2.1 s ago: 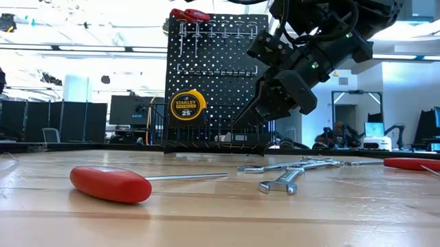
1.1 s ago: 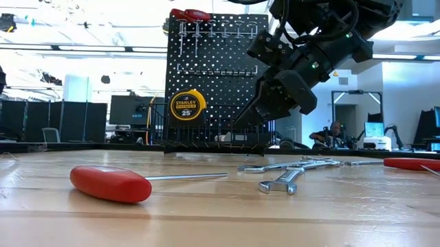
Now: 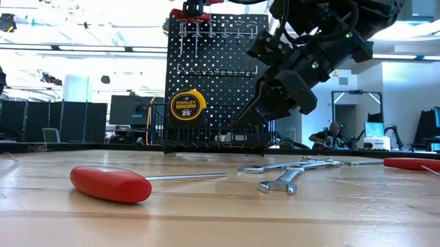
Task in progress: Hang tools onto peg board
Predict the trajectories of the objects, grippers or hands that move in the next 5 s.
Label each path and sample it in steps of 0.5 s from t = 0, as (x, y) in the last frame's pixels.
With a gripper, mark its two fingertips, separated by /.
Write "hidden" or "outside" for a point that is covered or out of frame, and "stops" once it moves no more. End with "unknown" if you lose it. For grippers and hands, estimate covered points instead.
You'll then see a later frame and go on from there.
medium red T-handle hex key: (210, 8) (209, 7) (210, 15) (212, 26) stops
robot's left gripper: outside/(206, 1) outside/(202, 2) outside outside outside outside (144, 2)/(151, 13) (147, 18)/(160, 26) (147, 21)/(160, 29) (136, 22)/(149, 34) (137, 24)/(150, 36)
robot's right gripper: (236, 126)/(235, 123) (236, 126)/(235, 123) (236, 126)/(235, 123) (236, 126)/(235, 123) (236, 126)/(235, 123) (229, 117)/(228, 114) (220, 63)/(220, 60) outside (222, 0)/(228, 0) (227, 15)/(231, 19) (218, 10)/(224, 16)

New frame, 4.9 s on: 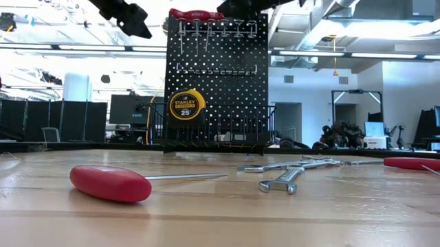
large red T-handle hex key: (417, 166) (417, 166) (417, 166) (417, 166) (417, 166) (417, 166) (417, 166) (417, 166) (417, 166) (407, 168) (389, 171)
medium red T-handle hex key: (210, 25) (210, 25) (208, 25) (207, 19) (209, 3) (211, 5) (212, 17) (211, 21) (209, 24) stops
robot's left gripper: (137, 24)/(150, 36) (140, 26)/(153, 36) (140, 27)/(153, 37) (140, 27)/(153, 37) (140, 27)/(153, 37) (140, 27)/(153, 37) (140, 27)/(153, 37) (139, 27)/(152, 38) (146, 34)/(156, 44) (158, 49)/(164, 63) (160, 48)/(165, 63)
robot's right gripper: (217, 10)/(223, 15) (214, 13)/(220, 18) (216, 15)/(218, 16) (216, 6)/(218, 7) outside outside (219, 4)/(221, 5) outside (273, 19)/(261, 29) (418, 94)/(401, 104) outside

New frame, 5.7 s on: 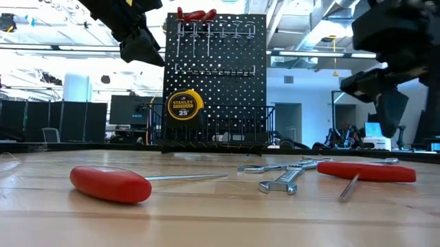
red Wiha T-handle hex key: (131, 183) (131, 183) (131, 183) (131, 183) (131, 183) (105, 184) (43, 187) (43, 187) (70, 176) (97, 166) (119, 124)
large red T-handle hex key: (364, 176) (362, 174) (352, 168) (341, 161) (340, 166) (286, 175) (175, 178) (175, 178) (194, 178) (212, 178) (223, 178)
large silver wrench: (283, 180) (283, 180) (282, 180) (281, 179) (277, 179) (266, 178) (258, 178) stops
robot's left gripper: (159, 48)/(165, 63) (160, 48)/(165, 63) (161, 51)/(166, 65) (162, 54)/(167, 67) (162, 54)/(167, 67) (162, 54)/(167, 67) (164, 56)/(165, 71) (92, 138)/(26, 157) (75, 194)/(36, 201) (88, 187)/(88, 187) (109, 113)/(109, 113)
robot's right gripper: (432, 130)/(388, 136) (420, 165)/(343, 156) (400, 180)/(321, 158) (370, 185)/(311, 174) (339, 172)/(308, 170) (323, 171)/(317, 171) (305, 121)/(298, 122) (279, 90)/(269, 95) (284, 66)/(273, 76) (289, 57)/(276, 68) (278, 42)/(266, 53)

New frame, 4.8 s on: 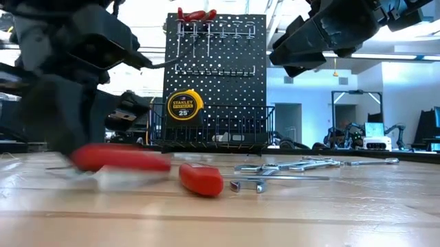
red Wiha T-handle hex key: (113, 159) (128, 71) (138, 29) (145, 24) (151, 22) (175, 27) hidden hidden (236, 1) stops
robot's left gripper: (99, 166)/(99, 166) (116, 66)/(116, 66) (121, 49)/(121, 49) (132, 40)/(132, 40) (132, 45)/(132, 45) (136, 64)/(129, 58) (153, 96)/(146, 91) (153, 97)/(146, 92) (153, 97)/(146, 92) (153, 97)/(146, 92) (172, 69)/(168, 64)
robot's right gripper: (285, 48)/(272, 59) (217, 20)/(207, 29) (182, 16)/(168, 19) (160, 30)/(154, 27) (156, 12)/(153, 13) (178, 21)/(176, 22) outside outside outside (234, 2)/(236, 2) (235, 1)/(237, 1)

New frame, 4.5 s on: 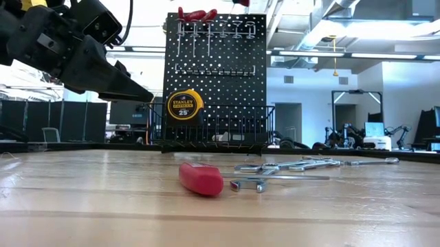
red Wiha T-handle hex key: (236, 2) (236, 2) hidden hidden (225, 2) (215, 5) (216, 5) hidden hidden hidden hidden
robot's left gripper: (153, 97)/(146, 92) (172, 69)/(168, 64) (207, 23)/(207, 21) outside outside outside outside outside outside outside outside
robot's right gripper: (234, 2)/(236, 2) (235, 1)/(237, 1) outside outside outside outside outside outside outside/(277, 2) outside outside

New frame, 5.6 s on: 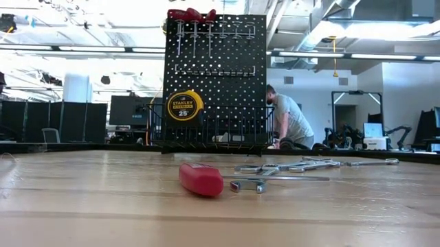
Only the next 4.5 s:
red Wiha T-handle hex key: (224, 1) (224, 6) (223, 15) (223, 26) stops
robot's left gripper: outside outside (222, 3)/(223, 2) outside outside (195, 1)/outside (169, 66)/(171, 65) (166, 77)/(167, 76) (165, 78)/(168, 77) (139, 89)/(142, 85)
robot's right gripper: outside outside outside outside outside (354, 9)/(331, 23) (319, 49)/(301, 58) (320, 113)/(276, 117) (258, 147)/(224, 148) (227, 145)/(211, 148)

